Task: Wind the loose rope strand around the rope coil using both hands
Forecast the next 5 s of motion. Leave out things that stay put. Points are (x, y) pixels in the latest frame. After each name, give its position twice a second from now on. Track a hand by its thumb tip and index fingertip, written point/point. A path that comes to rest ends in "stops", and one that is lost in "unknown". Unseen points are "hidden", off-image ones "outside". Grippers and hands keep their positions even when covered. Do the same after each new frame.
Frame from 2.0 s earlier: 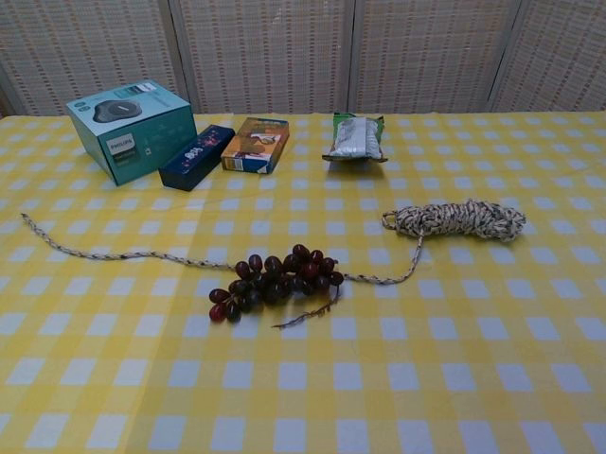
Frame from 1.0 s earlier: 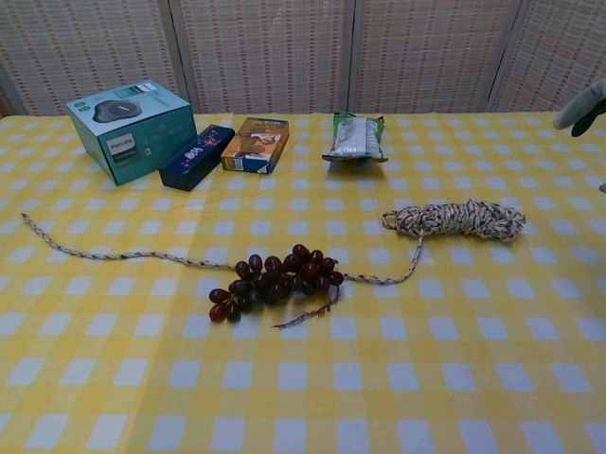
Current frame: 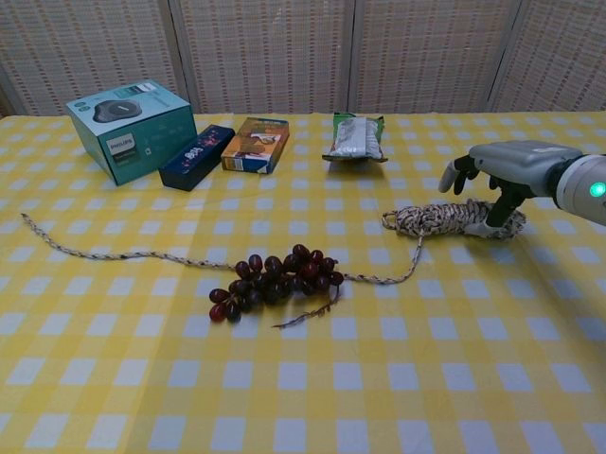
speckled rope coil with loose strand: (437, 223) (437, 223) (434, 220) (453, 154) (473, 121) (479, 125) (482, 134) (485, 142) (486, 145) (489, 149) (492, 151)
left robot hand: outside outside outside outside (0, 180)/(9, 145) (39, 224)/(57, 193) (80, 253)/(96, 229) (91, 255)/(107, 239) (94, 255)/(104, 246) (96, 257)/(101, 250) (98, 257)/(100, 251)
right robot hand: (467, 229)/(442, 190) (459, 238)/(443, 207) (449, 229)/(441, 204) (464, 163)/(458, 134) (483, 128)/(477, 97) (488, 133)/(483, 102) (490, 142)/(485, 112) (492, 149)/(487, 119) (492, 153)/(487, 123) (495, 156)/(490, 127) (498, 159)/(494, 130)

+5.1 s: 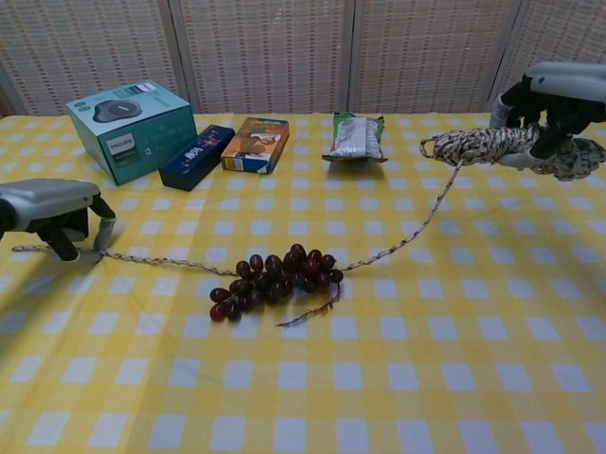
speckled rope coil with loose strand: (492, 151) (498, 119) (498, 82) (405, 55) (291, 58) (219, 73) (178, 81) (189, 64) (255, 26) (312, 3) (335, 2)
left robot hand: (98, 256)/(99, 251) (84, 208)/(81, 201) (67, 107)/(62, 97) (68, 1)/(66, 0) outside outside outside outside outside (45, 33)/(39, 23) (30, 56)/(23, 45)
right robot hand: (499, 160)/(494, 131) (506, 128)/(503, 98) (505, 92)/(507, 60) (412, 65)/(419, 29) (298, 68)/(305, 31) (220, 82)/(226, 42) (179, 89)/(184, 45) (185, 74)/(193, 30) (219, 35)/(227, 0) outside outside

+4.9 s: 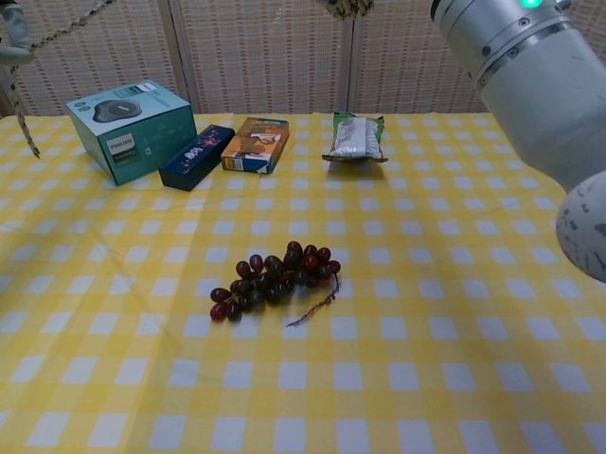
speckled rope coil with loose strand: (331, 2) (352, 1) (348, 2) (325, 5) (289, 9) (247, 17) (195, 22) (161, 24) (166, 23) (199, 12) (241, 6)
left robot hand: (30, 56)/(23, 45) outside outside outside outside outside outside outside outside outside (126, 17)/(120, 7)
right robot hand: outside outside outside outside (248, 0)/(258, 0) (210, 9)/(220, 0) (155, 14)/(167, 0) (118, 13)/(133, 0) (112, 6)/(128, 0) outside outside

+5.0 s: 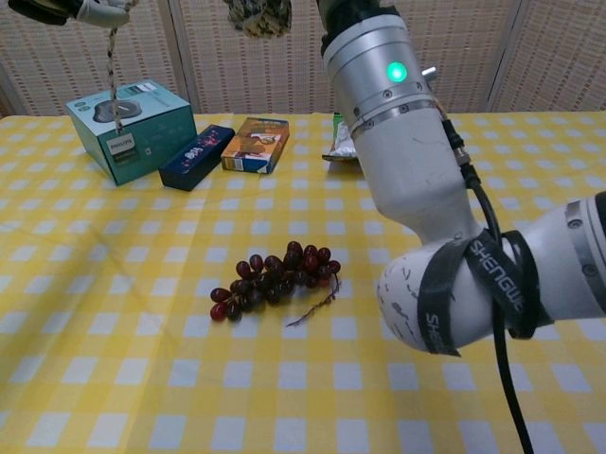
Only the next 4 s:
speckled rope coil with loose strand: (241, 6) (281, 3) (303, 2) (317, 1) (318, 2) (313, 4) (328, 8) (367, 11) (422, 9)
left robot hand: (126, 17)/(120, 7) (79, 55)/(73, 44) (53, 75)/(46, 64) (41, 90)/(35, 81) (33, 102)/(26, 92) (34, 94)/(33, 80) (34, 89)/(63, 54) (13, 76)/(22, 34) outside

